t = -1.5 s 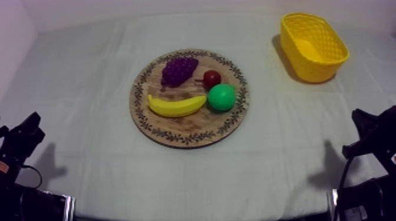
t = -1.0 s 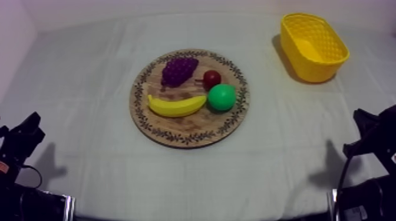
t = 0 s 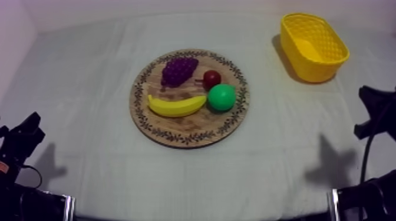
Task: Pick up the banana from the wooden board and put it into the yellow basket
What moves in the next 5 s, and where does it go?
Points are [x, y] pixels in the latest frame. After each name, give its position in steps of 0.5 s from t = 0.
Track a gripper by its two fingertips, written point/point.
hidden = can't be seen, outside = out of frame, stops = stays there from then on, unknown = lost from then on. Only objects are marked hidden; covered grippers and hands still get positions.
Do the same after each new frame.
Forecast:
robot's right gripper: [361, 90]/[361, 90] [341, 20]/[341, 20] [263, 17]/[263, 16] [215, 43]/[215, 42] [211, 81]/[207, 57] [211, 95]/[201, 58] [193, 110]/[185, 76] [183, 117]/[176, 88] [179, 118]/[175, 92] [179, 115]/[177, 98] [180, 110]/[178, 96]

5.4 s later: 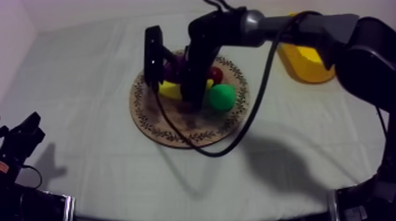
yellow banana: [184, 91] [221, 37] [265, 4] [317, 2] [323, 25] [319, 41] [315, 49] [313, 53] stops
robot's right gripper: [186, 101]/[185, 87] [207, 57]/[208, 43] outside [306, 4]/outside [313, 30]/[320, 24] [309, 44]/[316, 39] [307, 44]/[318, 39] [331, 33]/[332, 33] [368, 37]/[368, 37] [365, 86]/[365, 86] [365, 112]/[365, 112]

